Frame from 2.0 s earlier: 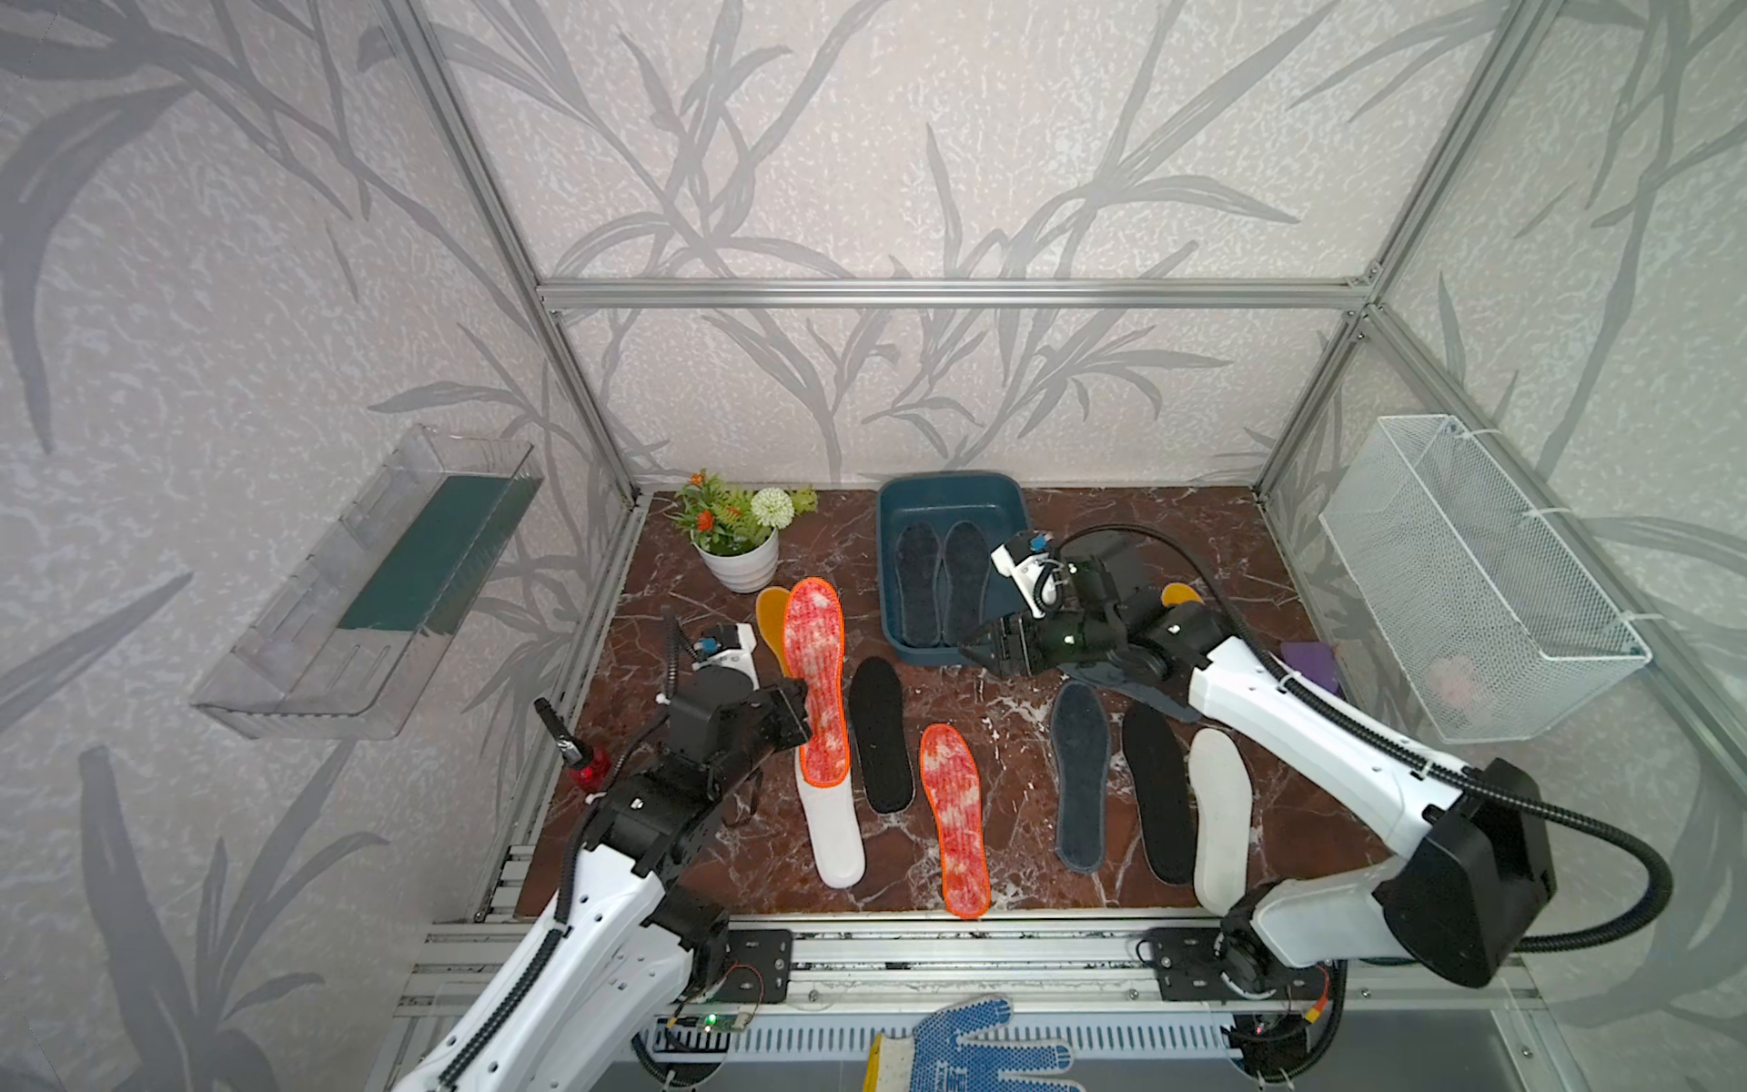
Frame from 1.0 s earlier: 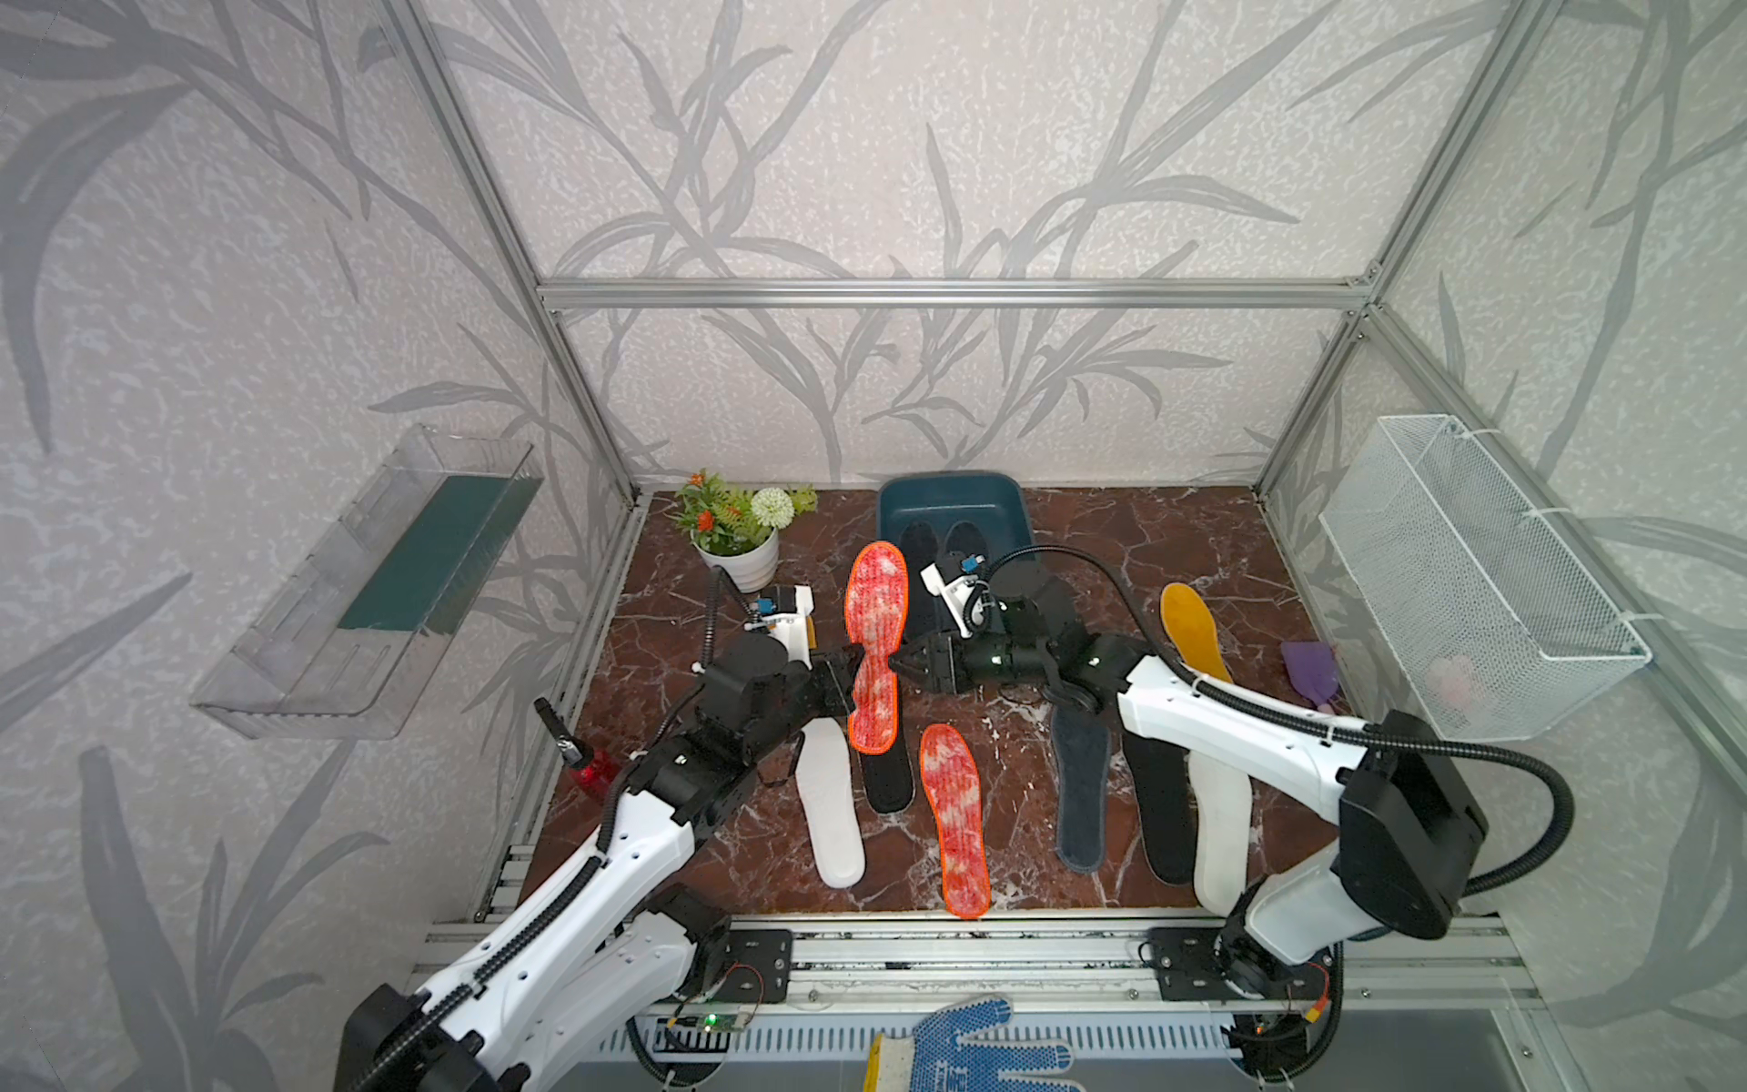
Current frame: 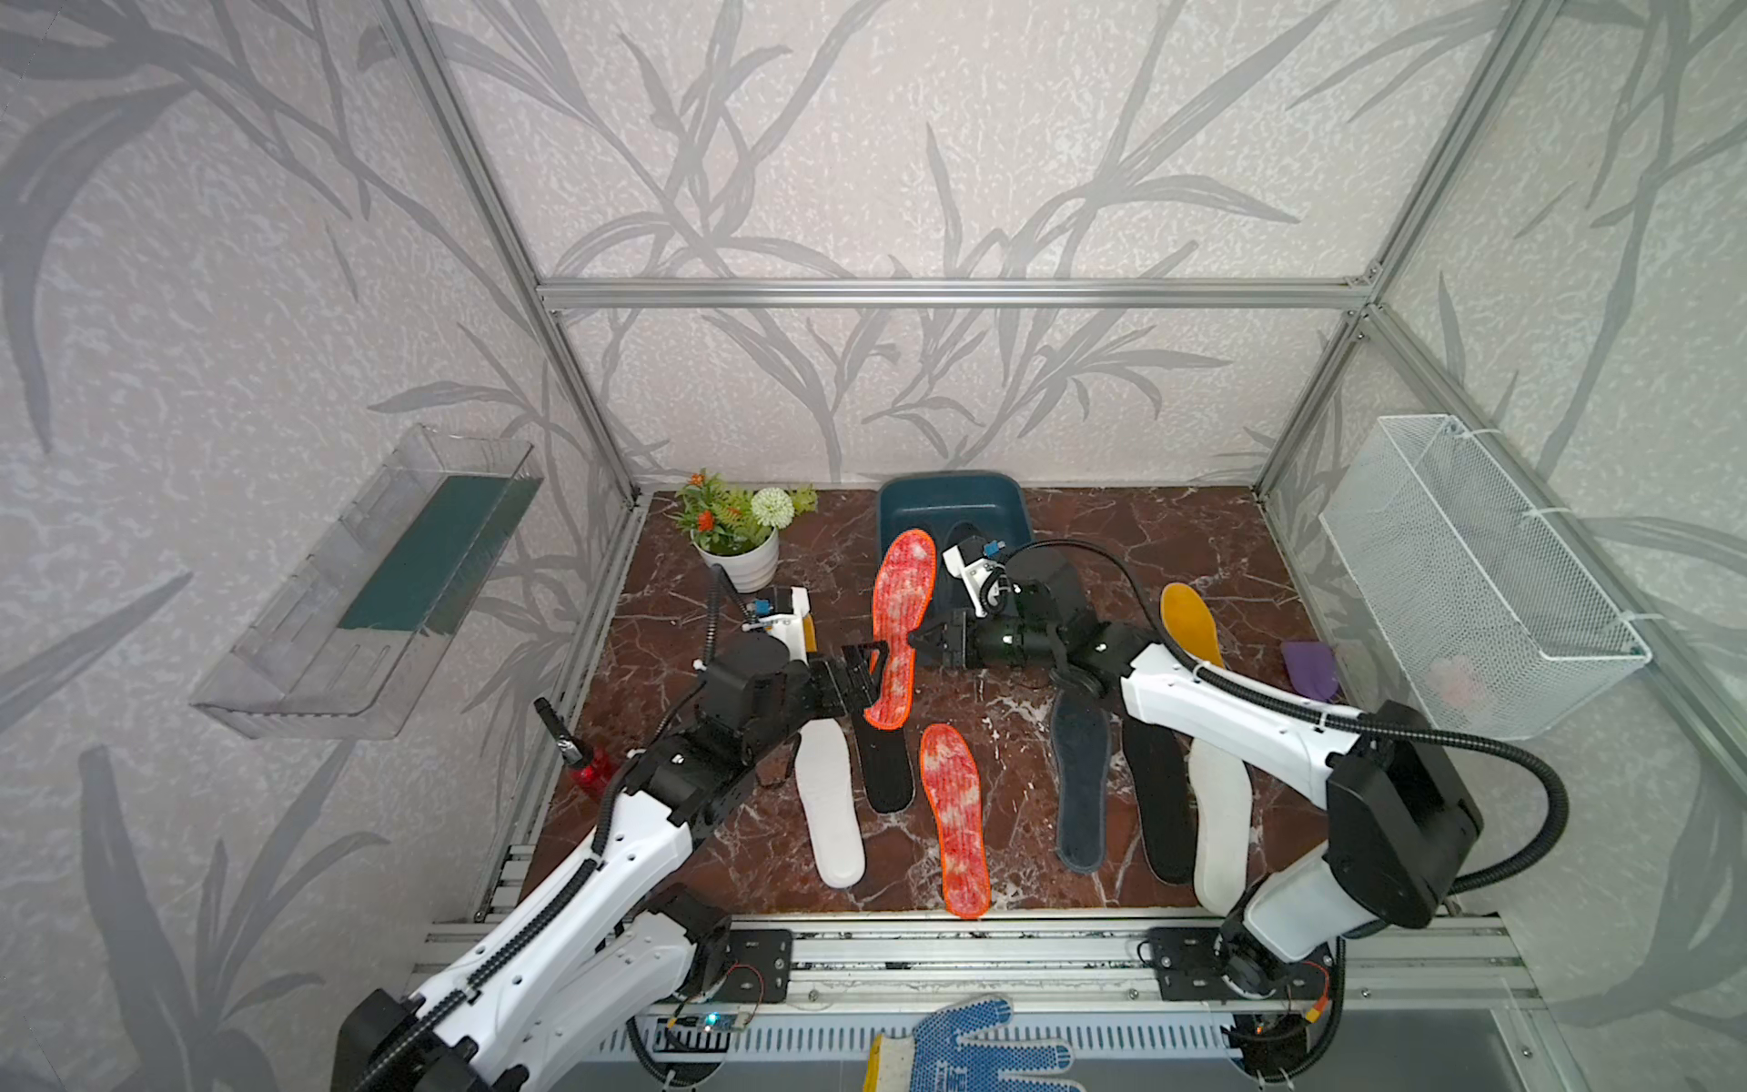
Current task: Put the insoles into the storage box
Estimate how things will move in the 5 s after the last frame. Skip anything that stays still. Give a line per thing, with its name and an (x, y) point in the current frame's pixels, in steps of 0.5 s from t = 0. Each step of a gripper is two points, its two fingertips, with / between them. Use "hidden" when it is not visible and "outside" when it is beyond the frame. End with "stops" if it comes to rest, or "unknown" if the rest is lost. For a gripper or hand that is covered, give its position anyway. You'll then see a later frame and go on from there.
red patterned insole: (898, 625) (939, 567) (924, 552) (909, 554) (910, 566) (913, 575) stops
robot's left gripper: (826, 655)/(885, 647) (760, 659)/(828, 649) (712, 703)/(784, 685) (711, 705)/(783, 686) (709, 707)/(781, 689) (710, 708)/(782, 689) (712, 711)/(784, 690) (705, 720)/(775, 692) (731, 740)/(788, 713) (818, 775)/(865, 762) (897, 798)/(938, 792)
robot's right gripper: (908, 638)/(910, 638) (966, 578)/(968, 579) (931, 559)/(933, 559) (914, 551)/(916, 551) (920, 570)/(922, 570) (922, 583)/(924, 583) (913, 587)/(937, 585) (910, 543)/(960, 530) (997, 637)/(1055, 616) (1020, 642)/(1084, 628) (1038, 668)/(1102, 655)

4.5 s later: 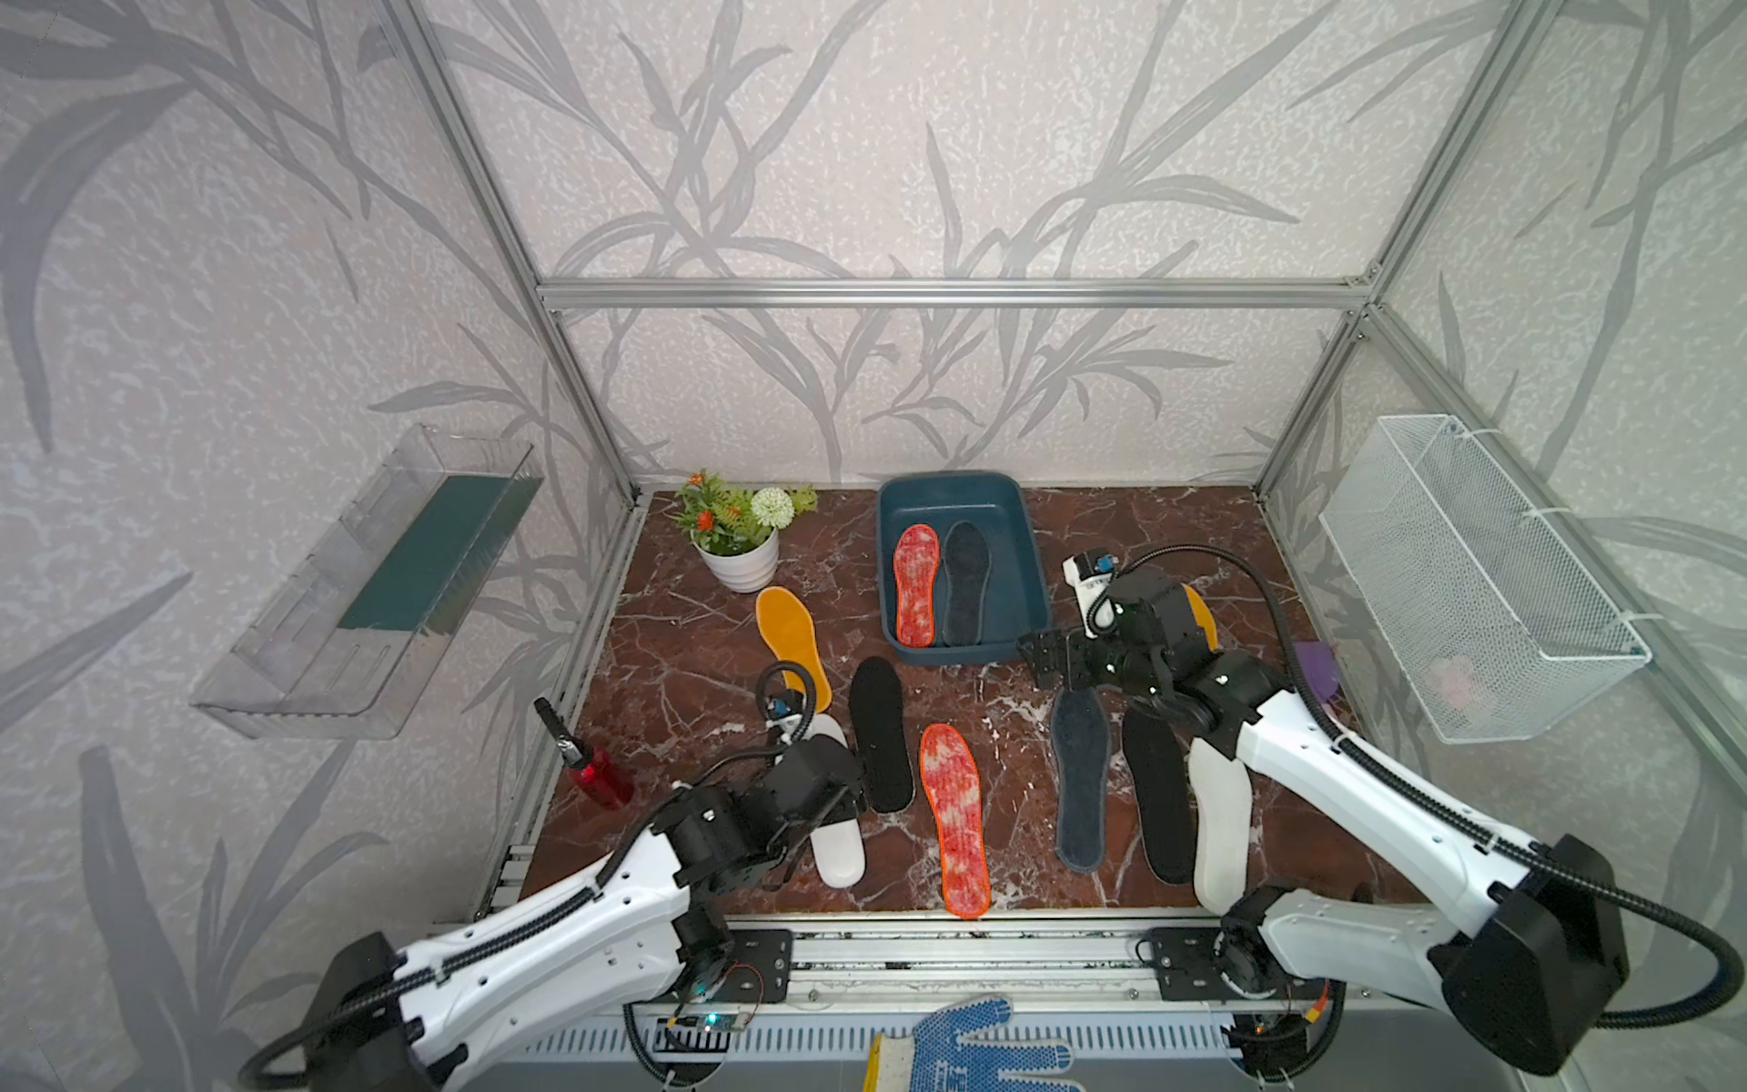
red patterned insole: (955, 816) (955, 816) (955, 816) (958, 813) (960, 800) (955, 743) (933, 679) (935, 672) (947, 666) (964, 658) (961, 605)
robot's left gripper: (818, 775)/(865, 762) (897, 798)/(938, 792) (930, 816)/(964, 810) (937, 816)/(954, 811) (947, 798)/(949, 797) (948, 748)/(950, 748) (911, 683)/(913, 683) (915, 676)/(916, 676) (917, 679)/(919, 679) (849, 683)/(917, 678) (726, 716)/(792, 696)
robot's right gripper: (1020, 642)/(1084, 628) (1038, 668)/(1102, 655) (1048, 678)/(1112, 666) (1050, 676)/(1113, 666) (1050, 675)/(1113, 665) (1038, 683)/(1095, 670) (1017, 679)/(1046, 664) (965, 696)/(983, 686) (941, 686)/(943, 685) (968, 667)/(970, 667) (996, 559)/(999, 559)

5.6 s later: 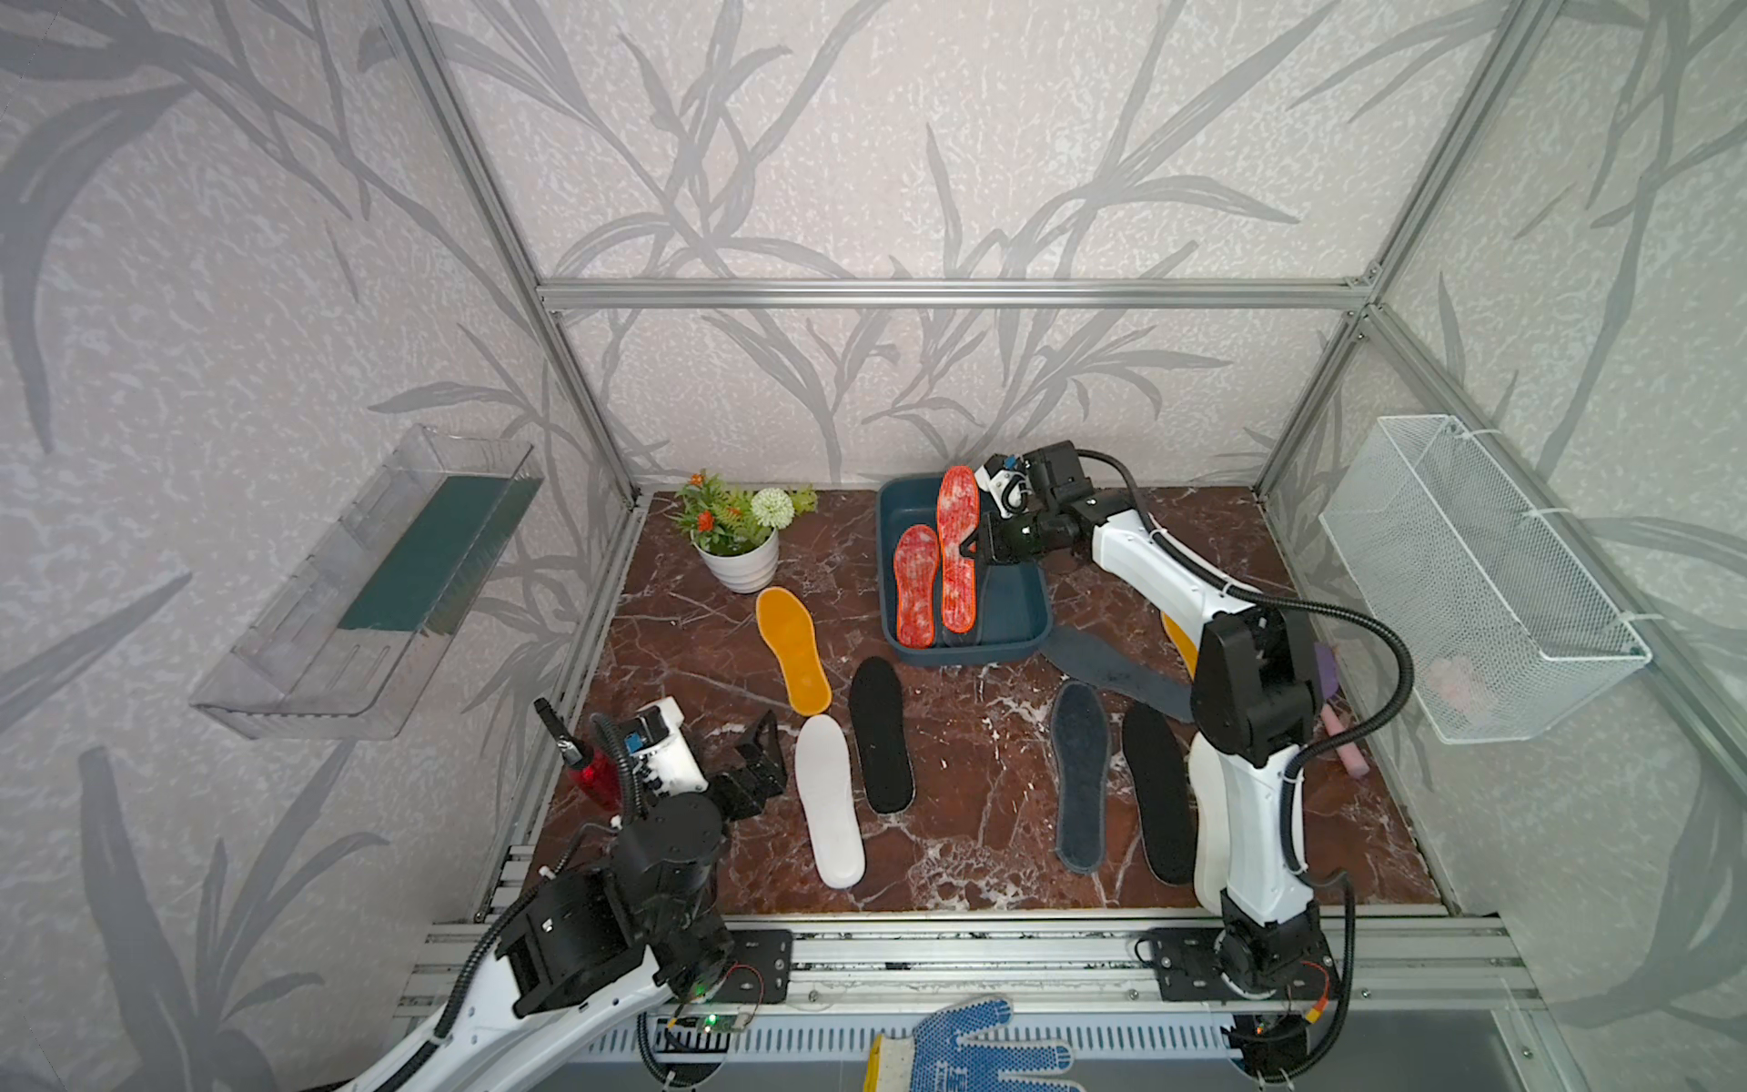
red patterned insole: (958, 546) (953, 558) (953, 562) (958, 570) stops
robot's left gripper: (707, 734)/(775, 714) (710, 734)/(779, 717) (711, 734)/(780, 717) (713, 733)/(782, 716) (709, 731)/(780, 713) (701, 733)/(772, 712) (726, 731)/(800, 712) (785, 719)/(836, 706) (826, 725)/(858, 717) (845, 733)/(867, 728) (852, 738)/(868, 734)
robot's right gripper: (961, 548)/(964, 548) (956, 559)/(959, 559) (957, 563)/(959, 563) (963, 572)/(966, 572) (950, 580)/(983, 574) (945, 555)/(1000, 540) (1015, 640)/(1073, 623) (1021, 640)/(1080, 629) stops

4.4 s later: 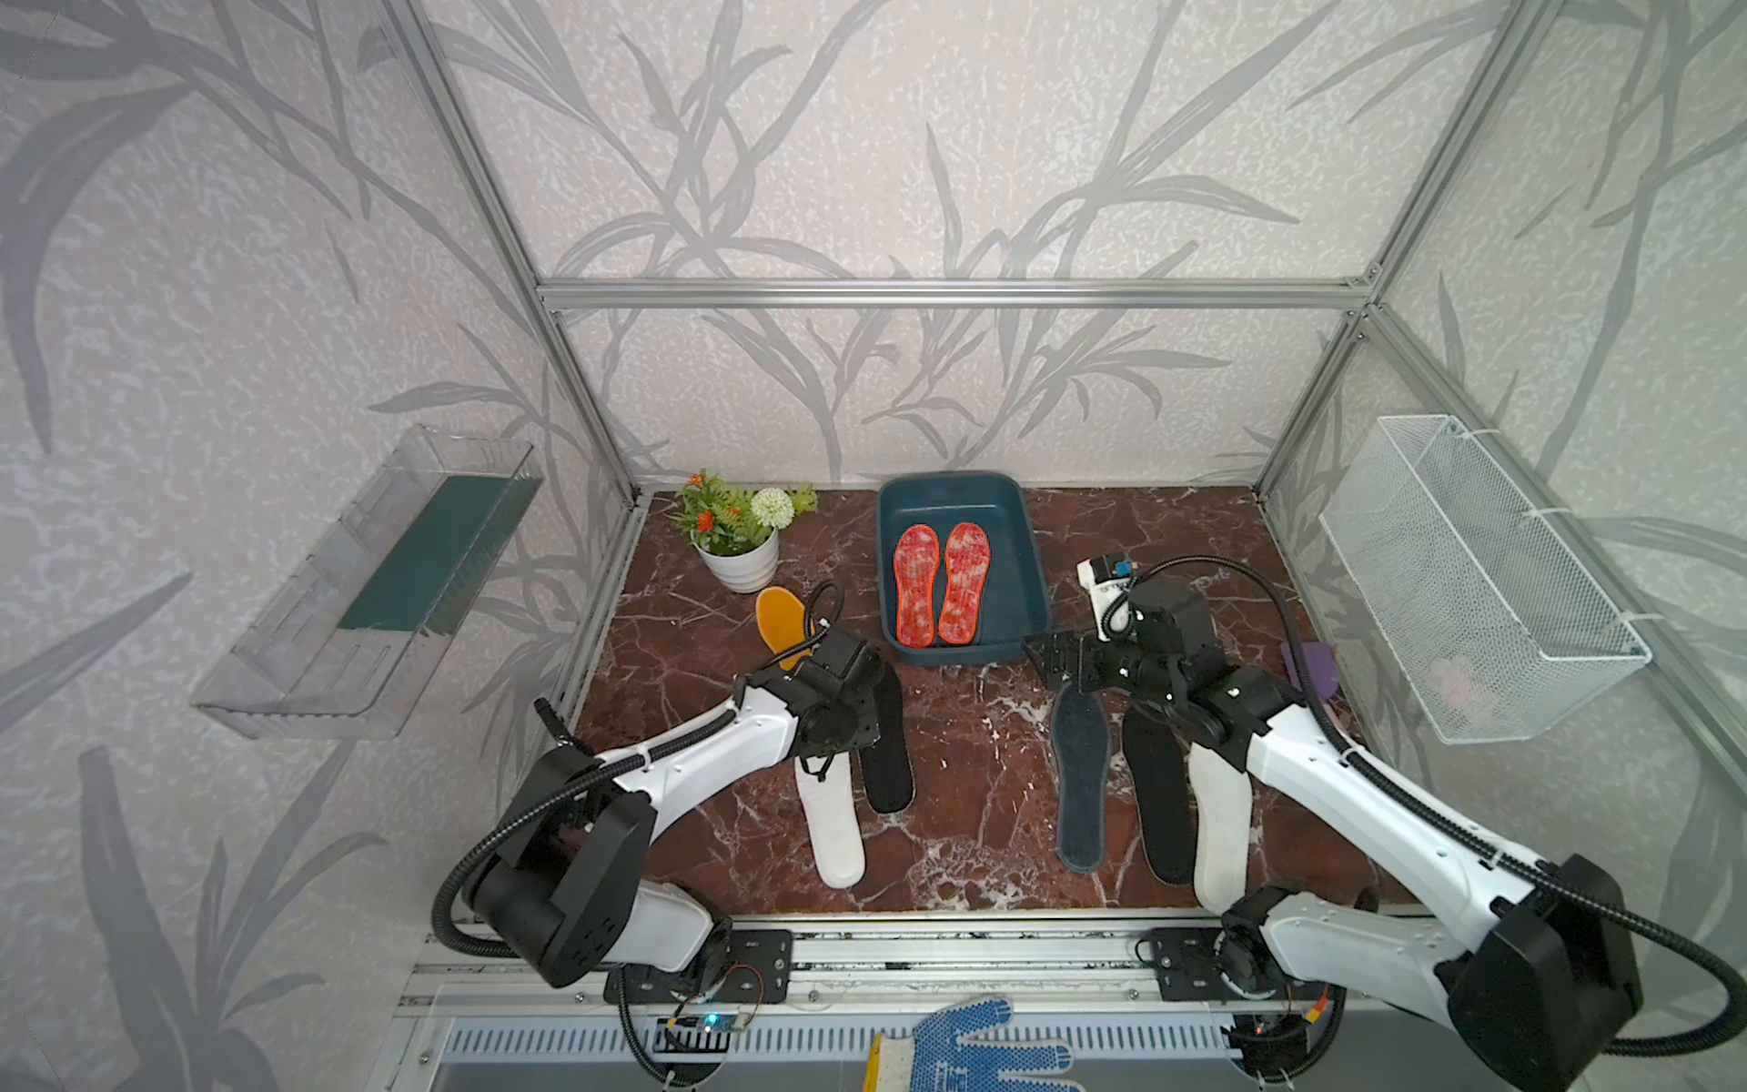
black insole: (879, 732) (879, 732) (882, 732) (879, 723) (859, 703) (889, 662) (912, 647) (912, 645) (940, 572) (925, 552) (918, 538)
robot's left gripper: (845, 732)/(868, 727) (850, 739)/(867, 735) (858, 741)/(868, 739) (865, 722)/(866, 722) (832, 712)/(834, 712) (866, 670)/(867, 670) (889, 655)/(890, 655) (876, 652)/(900, 652) (795, 653)/(860, 647) (741, 697)/(809, 683) (740, 703)/(808, 689)
robot's right gripper: (1023, 642)/(1083, 632) (1025, 642)/(1084, 631) (1026, 641)/(1086, 631) (1028, 644)/(1089, 633) (1024, 648)/(1084, 636) (985, 670)/(1024, 654) (926, 675)/(941, 666) (929, 668)/(931, 667) (962, 591)/(964, 591) (937, 565)/(939, 565) (930, 550)/(932, 550)

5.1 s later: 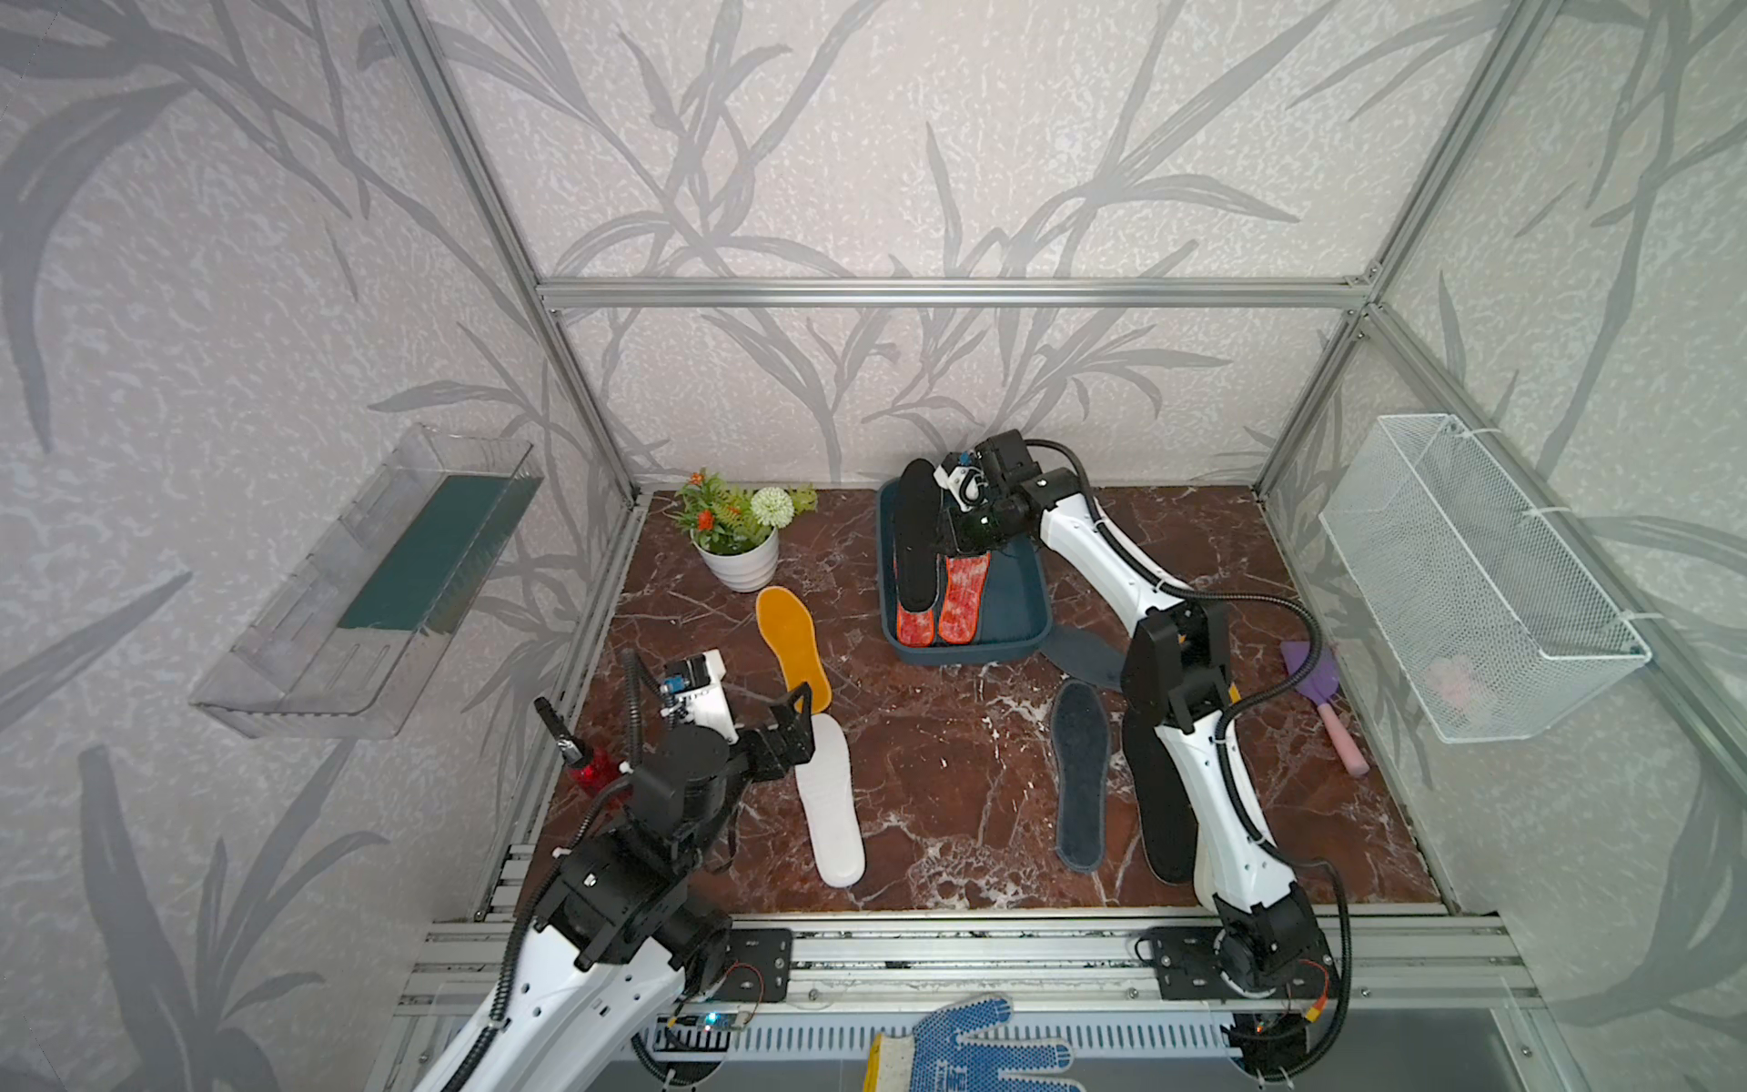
black insole: (917, 535) (912, 568) stops
robot's left gripper: (740, 703)/(809, 689) (747, 703)/(815, 690) (747, 703)/(816, 690) (746, 696)/(816, 685) (751, 683)/(821, 671) (762, 680)/(831, 669) stops
robot's right gripper: (929, 548)/(931, 548) (928, 572)/(929, 572) (909, 570)/(949, 567) (950, 565)/(1006, 547) (1128, 720)/(1175, 723) (1156, 759)/(1191, 765) (1163, 775)/(1191, 783) (1160, 781)/(1182, 787) (1151, 778)/(1174, 786) (1158, 780)/(1162, 781) (1166, 750)/(1169, 751)

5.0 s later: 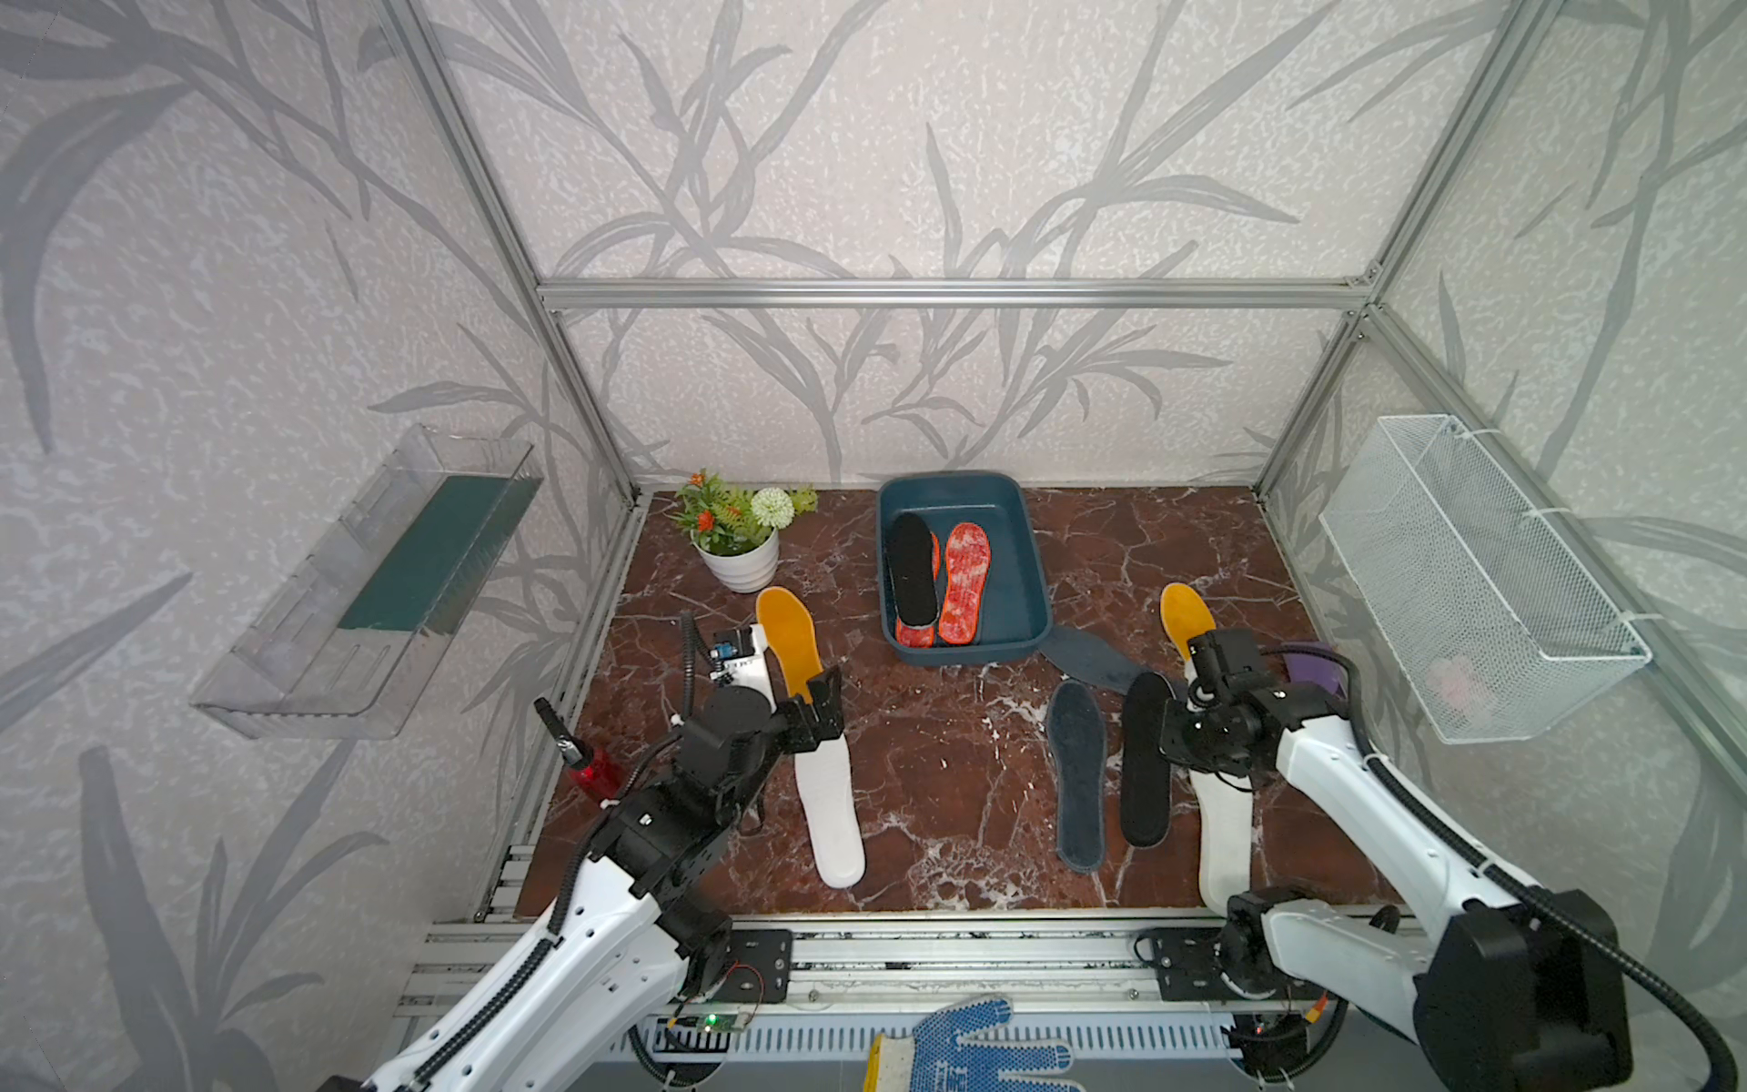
black insole: (1146, 759) (1106, 711) (1009, 668) (960, 657) (954, 647) (951, 636) (954, 623) (968, 593) (992, 550) (976, 549) (963, 556)
robot's left gripper: (768, 679)/(838, 671) (811, 667)/(863, 662) (881, 658)/(914, 659) (915, 649)/(942, 650) (933, 644)/(934, 644) (932, 638)/(932, 638) (941, 621)/(942, 621) (927, 604)/(945, 606) (842, 596)/(906, 601) (730, 681)/(802, 665) (711, 703)/(781, 680)
robot's right gripper: (1167, 748)/(1170, 749) (1152, 696)/(1155, 696) (1027, 658)/(1030, 658) (980, 648)/(982, 648) (968, 642)/(970, 642) (999, 638)/(1025, 640) (967, 665)/(974, 665) (985, 642)/(987, 643) (999, 593)/(1001, 593) (981, 584)/(984, 585) (976, 587)/(979, 587)

